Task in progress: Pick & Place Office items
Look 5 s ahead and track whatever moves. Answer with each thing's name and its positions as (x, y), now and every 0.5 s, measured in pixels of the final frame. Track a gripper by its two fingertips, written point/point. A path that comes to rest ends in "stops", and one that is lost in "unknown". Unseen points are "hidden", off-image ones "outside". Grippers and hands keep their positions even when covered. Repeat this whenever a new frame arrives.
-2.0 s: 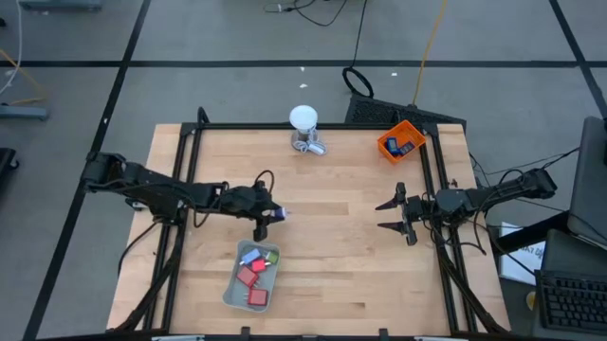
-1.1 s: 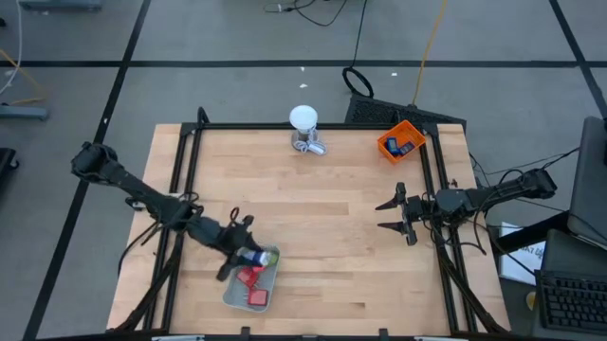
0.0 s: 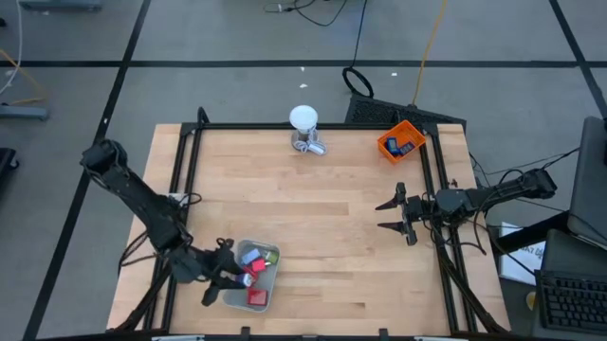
dark blue plug adapter: (243, 280) (243, 285) (244, 288) (239, 291) stops
robot's left gripper: (248, 278)/(246, 287) (246, 285)/(244, 294) (246, 285)/(246, 294) (249, 284)/(248, 298) (258, 268)/(257, 281) (235, 232)/(227, 249) (240, 218)/(236, 235) (232, 198)/(230, 214) (229, 190)/(226, 207) (236, 180)/(237, 195) (225, 175)/(225, 190)

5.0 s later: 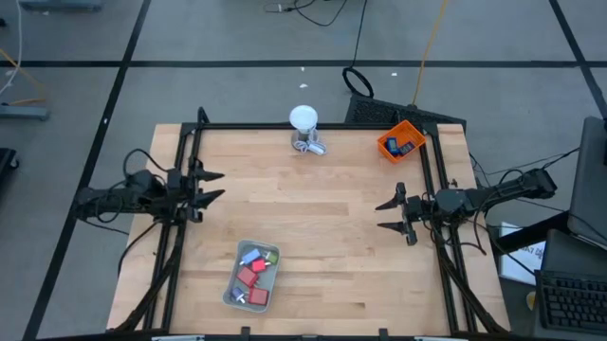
robot's left gripper: (225, 175)/(225, 190) (230, 182)/(230, 196) (233, 184)/(232, 198) (232, 184)/(232, 198) (234, 186)/(233, 200) (236, 189)/(236, 203) stops

